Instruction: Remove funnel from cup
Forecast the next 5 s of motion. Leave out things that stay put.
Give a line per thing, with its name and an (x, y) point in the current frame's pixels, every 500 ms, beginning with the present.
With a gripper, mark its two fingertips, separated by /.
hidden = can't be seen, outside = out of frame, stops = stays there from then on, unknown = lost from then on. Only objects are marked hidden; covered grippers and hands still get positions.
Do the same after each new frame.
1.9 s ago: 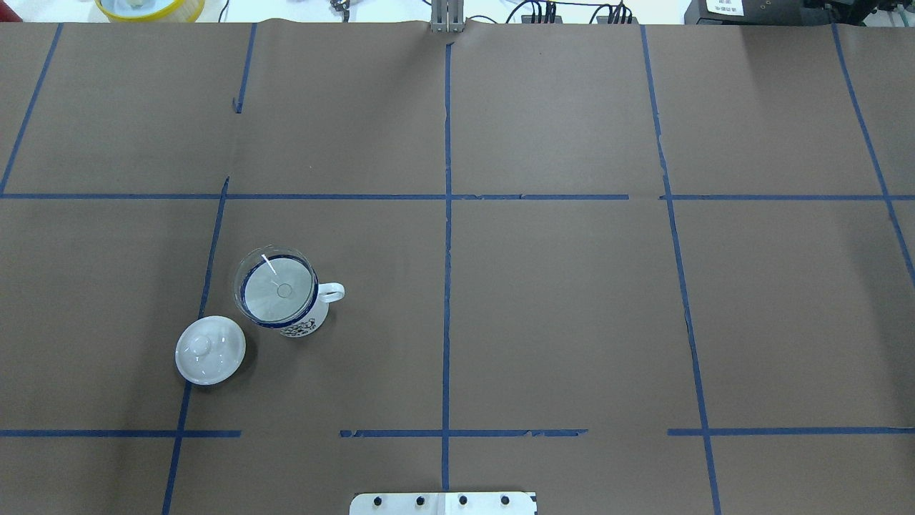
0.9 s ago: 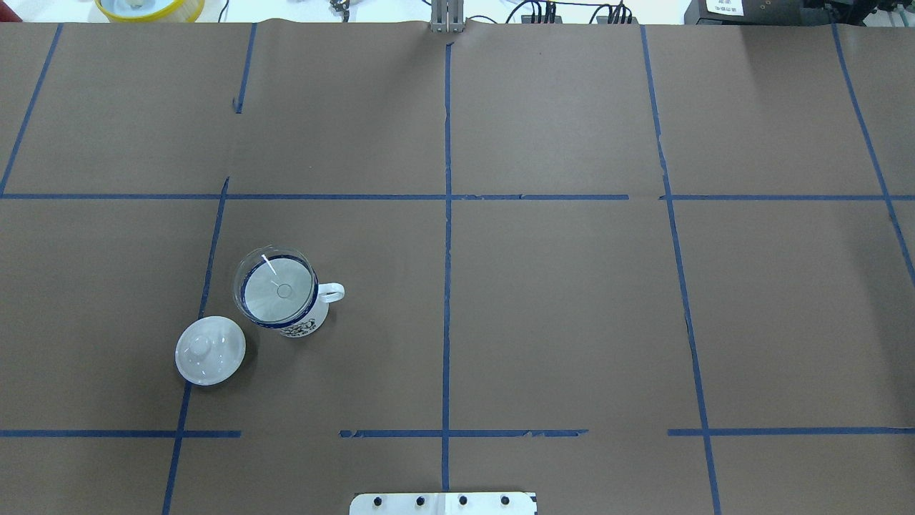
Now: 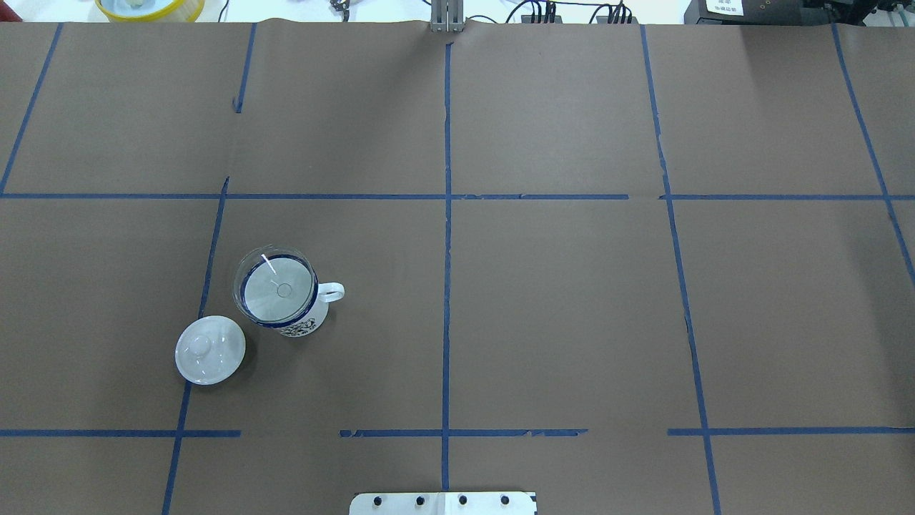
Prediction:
clear glass funnel: (276, 285) (276, 285) (276, 285) (276, 285) (269, 278) (261, 271) (253, 264) (291, 193) (331, 119) (343, 118) (350, 120)
robot's left gripper: outside/(32, 105) (197, 192)/(254, 191) (288, 260)/(349, 254) (292, 283)/(349, 277) (307, 285)/(325, 283) (308, 284)/(311, 283) (298, 228)/(301, 228) (338, 120)/(340, 118) (344, 87)/(345, 85) (350, 92)/(352, 89) (343, 100)/(362, 78)

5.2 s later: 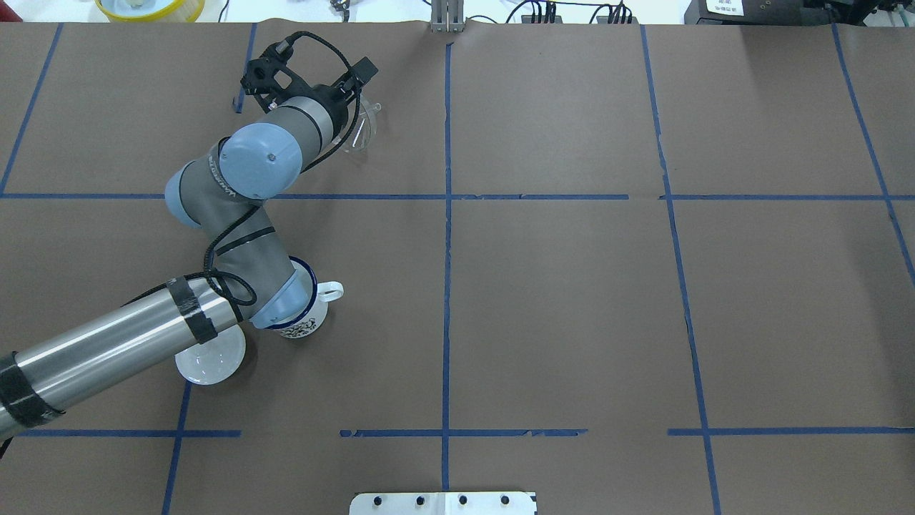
white lid with knob: (210, 351) (210, 351) (210, 351) (210, 351) (210, 351) (210, 351) (210, 351) (210, 350) (205, 342) (205, 319) (230, 294)
robot's left gripper: (335, 104)/(366, 74) (276, 129)/(328, 111) (148, 189)/(212, 194) (132, 270)/(190, 279) (159, 317)/(212, 327) (171, 339)/(218, 349) (182, 344)/(216, 350) (189, 344)/(214, 349) (191, 339)/(211, 343) (162, 315)/(184, 318) (211, 286)/(236, 289)

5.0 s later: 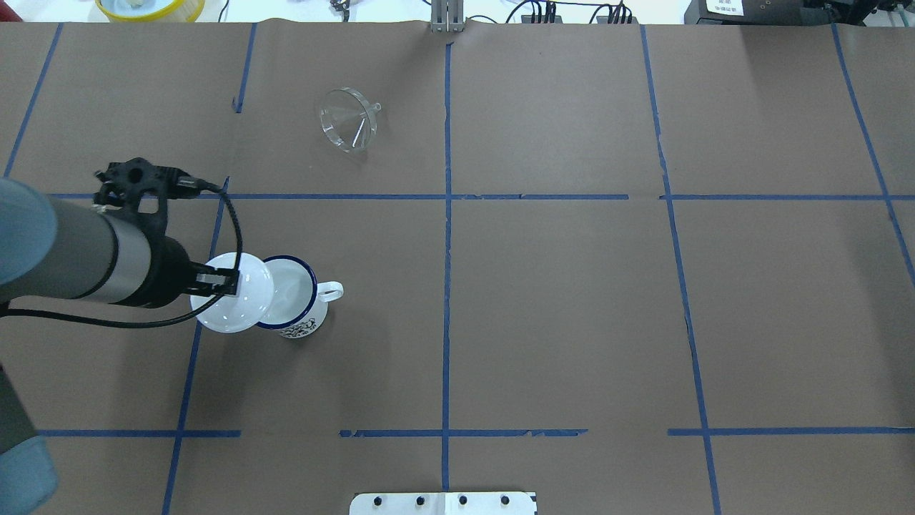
white lid with knob: (232, 292) (273, 282) (277, 281) (277, 280) (270, 282) (268, 285) (270, 287) stops
robot's left gripper: (218, 284)/(243, 286) (258, 272)/(282, 274) (263, 271)/(286, 274) (261, 269)/(285, 271) (251, 273)/(274, 276) (251, 278)/(274, 281) (254, 280)/(277, 283) (256, 283)/(279, 285) (258, 284)/(281, 286) (246, 280)/(291, 286) (192, 250)/(251, 267)

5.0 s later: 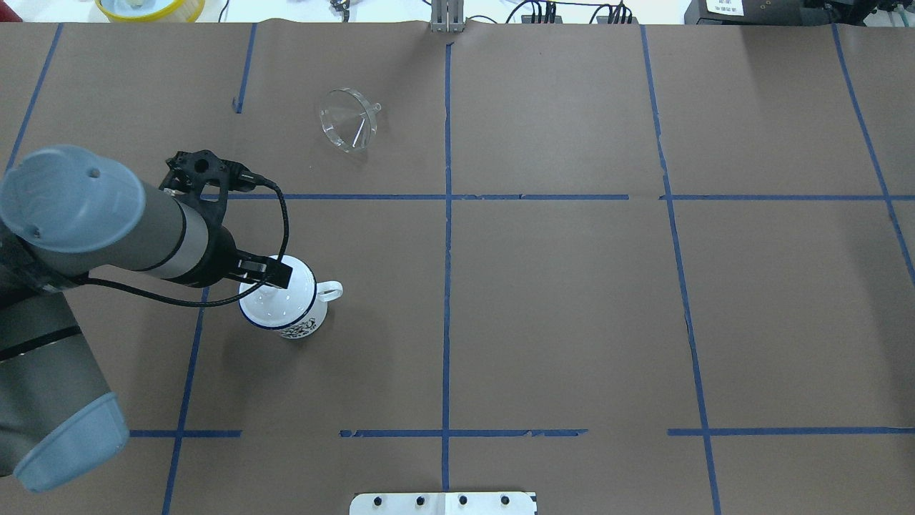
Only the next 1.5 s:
robot's left gripper: (182, 245)/(240, 263) outside/(57, 204) outside outside

